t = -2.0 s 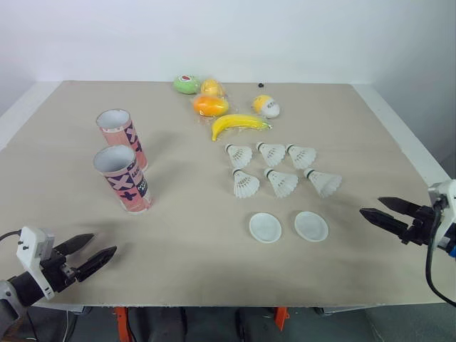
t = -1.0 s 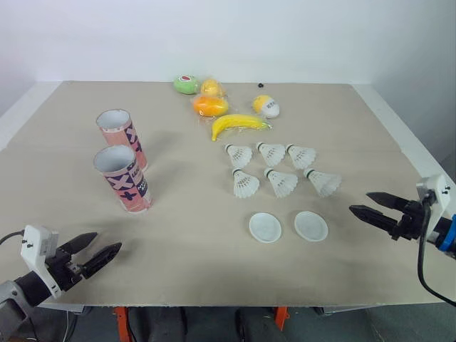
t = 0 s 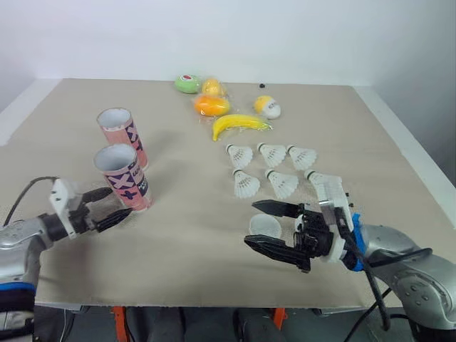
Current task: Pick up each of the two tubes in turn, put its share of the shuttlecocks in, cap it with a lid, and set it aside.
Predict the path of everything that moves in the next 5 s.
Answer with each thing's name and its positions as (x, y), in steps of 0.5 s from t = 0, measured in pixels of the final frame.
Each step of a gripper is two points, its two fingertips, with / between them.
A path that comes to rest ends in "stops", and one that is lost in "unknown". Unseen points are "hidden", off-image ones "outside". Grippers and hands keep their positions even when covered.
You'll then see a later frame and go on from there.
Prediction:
pink patterned tube: (123, 178) (128, 175) (134, 181) (131, 200) (127, 226) (127, 238) (129, 239) (134, 238) (140, 232) (145, 228) (146, 227)
white shuttlecock: (245, 183) (246, 183) (246, 184) (243, 183) (241, 183) (238, 182) (234, 179) (228, 184) (212, 191) (171, 205) (154, 221)
white shuttlecock: (239, 155) (239, 156) (239, 156) (237, 155) (235, 155) (230, 156) (225, 156) (220, 156) (222, 157) hidden (227, 158)
white shuttlecock: (281, 183) (282, 183) (282, 184) (280, 183) (278, 182) (280, 181) (284, 181) (291, 180) hidden hidden (300, 183)
round white lid: (265, 229) (266, 229) (266, 229) (263, 228) (261, 229) (262, 230) (263, 230) (268, 231) (271, 230) (274, 230) (275, 231)
left gripper: (113, 189)/(133, 209) (134, 184)/(156, 202) (142, 189)/(160, 209) (140, 208)/(149, 233) (127, 235)/(127, 261) (120, 248)/(118, 273) (123, 247)/(121, 272) (128, 245)/(128, 270) (133, 241)/(133, 266) (138, 237)/(138, 261) (139, 236)/(139, 261)
right gripper: (252, 204)/(244, 239) (255, 204)/(246, 237) (259, 202)/(248, 231) (261, 193)/(247, 216) (246, 191)/(228, 206) (235, 190)/(218, 200) (236, 185)/(224, 192) (236, 190)/(227, 192) (228, 194)/(219, 204) (185, 194)/(183, 212) (180, 173)/(186, 210)

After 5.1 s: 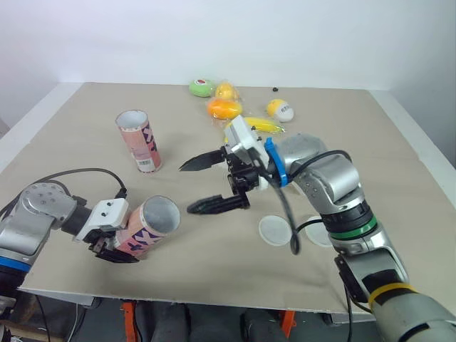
pink patterned tube: (147, 227) (147, 227) (149, 226) (149, 226) (150, 226) (152, 225) (154, 224) stops
white shuttlecock: (227, 158) hidden (243, 157) (245, 157) (244, 154) (228, 143) (205, 188) (202, 178) (181, 198) (161, 217) (163, 216)
white shuttlecock: (300, 183) hidden hidden hidden hidden (310, 184) (311, 184) stops
round white lid: (275, 231) (277, 232) (278, 232) (278, 232) (279, 233) (282, 234) (284, 233) stops
left gripper: (139, 236)/(140, 261) (140, 236)/(141, 261) (141, 235)/(143, 260) (142, 235)/(144, 260) (144, 235)/(145, 260) (145, 234)/(147, 259) (147, 232)/(150, 257) stops
right gripper: (179, 169)/(187, 210) (214, 158)/(197, 178) (240, 158)/(221, 172) (245, 158)/(232, 167) (243, 157)/(238, 162) (238, 152)/(233, 156) (220, 185)/(215, 194) (218, 180)/(212, 190) (202, 171)/(208, 200) (186, 162)/(203, 210) (313, 183)/(299, 207)

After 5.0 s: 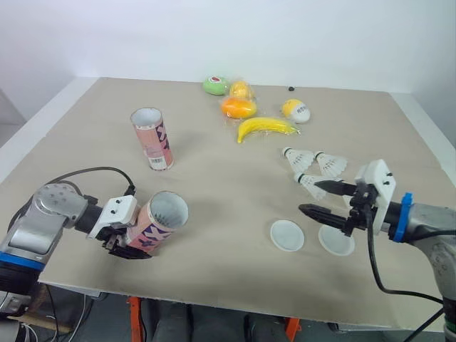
pink patterned tube: (157, 222) (164, 217) (167, 216) (168, 216) (168, 215) (169, 215) (170, 214) (173, 210) (183, 198) (184, 199) (188, 199)
white shuttlecock: (163, 216) (170, 211) (173, 209) (173, 209) (174, 209) hidden hidden hidden hidden hidden hidden
white shuttlecock: (314, 185) (317, 186) (316, 185) (297, 180) (277, 176) (242, 185) (203, 198) (181, 202) (191, 188) (192, 192) hidden
left gripper: (150, 232)/(152, 256) (157, 227)/(160, 252) (160, 224)/(163, 249) (161, 224)/(164, 249) (162, 224)/(164, 249) (162, 223)/(165, 248) (163, 222)/(166, 247) (166, 218)/(169, 243) (177, 206)/(180, 231) (177, 208)/(180, 232) (182, 207)/(185, 232)
right gripper: (313, 183)/(299, 207) (331, 191)/(313, 209) (322, 192)/(305, 206) (306, 188)/(294, 198) (290, 184)/(282, 190) (257, 178)/(257, 196) (220, 171)/(229, 207) (202, 167)/(213, 204) (206, 187)/(208, 191) (190, 194)/(193, 198) (197, 190)/(200, 193)

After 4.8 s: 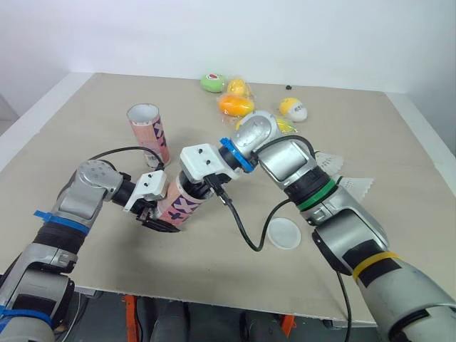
pink patterned tube: (184, 199) (193, 199) (213, 198) (225, 208) (232, 209) (233, 205) (237, 204) (242, 203) (238, 207) (234, 210) (233, 209)
white shuttlecock: hidden (201, 192) (215, 187) (226, 197) (234, 199) (234, 194) (239, 194) (243, 193) (240, 197) (235, 199) (234, 199)
round white lid: (284, 234) (284, 234) (280, 232) (281, 232) (281, 234) (284, 237) (282, 237) (281, 236) (286, 236) (284, 221) (264, 205)
left gripper: (177, 207)/(180, 231) (189, 208)/(193, 233) (223, 205)/(228, 232) (236, 214)/(240, 243) (241, 215)/(244, 244) (240, 211)/(244, 239) (245, 210)/(249, 238) (250, 209)/(254, 237) (246, 213)/(249, 241) (241, 216)/(245, 245) (240, 216)/(243, 245)
right gripper: (180, 199)/(182, 203) (223, 175)/(226, 179) (282, 191)/(290, 216) (281, 204)/(288, 233) (274, 217)/(278, 229) (268, 212)/(269, 216) (273, 214)/(276, 225) (279, 216)/(282, 234) (282, 219)/(284, 230) (278, 203)/(279, 208) (256, 184)/(258, 189)

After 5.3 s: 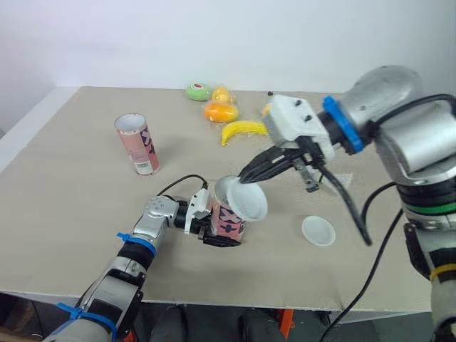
pink patterned tube: (232, 209) (234, 209) (234, 209) (234, 209) (235, 209) (236, 210) (235, 211) (234, 211) (233, 212) (231, 216) (228, 219)
round white lid: (247, 199) (234, 185) (236, 190) (236, 190) (237, 187) (240, 194) (239, 194) (238, 195) (237, 196) (233, 200) (230, 204)
left gripper: (239, 215)/(242, 244) (239, 215)/(242, 244) (239, 215)/(242, 244) (239, 215)/(242, 244) (239, 215)/(242, 245) (239, 216)/(242, 245) (239, 216)/(242, 245) (238, 216)/(241, 246) (238, 217)/(240, 247) (236, 218)/(238, 251) (235, 218)/(235, 255)
right gripper: (238, 177)/(240, 182) (224, 166)/(226, 170) (226, 171)/(228, 175) (224, 171)/(227, 175) (225, 168)/(228, 172) (229, 177)/(232, 181) (230, 182)/(233, 187) (230, 187)/(233, 192) (234, 191)/(237, 198) (252, 185)/(254, 206) (269, 179)/(272, 215)

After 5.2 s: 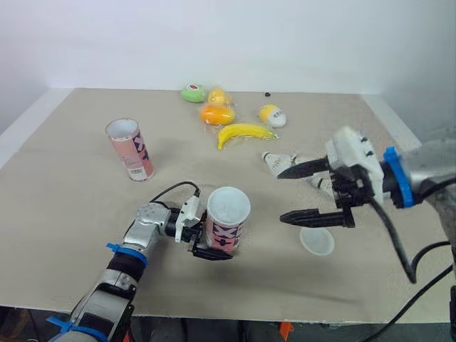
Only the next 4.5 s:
pink patterned tube: (227, 220) (229, 219) (227, 218) (226, 217) (223, 217) (222, 214) (273, 185) (431, 133) (426, 170) (426, 179)
round white lid: (229, 205) (230, 205) (228, 203) (227, 203) (224, 203) (224, 199) (280, 165) (451, 102) (450, 145) (452, 156)
left gripper: (234, 219)/(234, 257) (204, 214)/(201, 252) (195, 207)/(191, 246) (198, 201)/(194, 241) (201, 200)/(197, 241) (203, 198)/(199, 238) (213, 184)/(211, 223) (242, 168)/(242, 205) (252, 159)/(256, 194) (254, 158)/(259, 192)
right gripper: (276, 177)/(279, 218) (259, 199)/(257, 237) (242, 205)/(237, 241) (235, 205)/(228, 242) (230, 204)/(224, 242) (229, 202)/(222, 238) (273, 178)/(264, 201) (420, 126)/(410, 139) (420, 158)/(410, 172) (420, 163)/(404, 184)

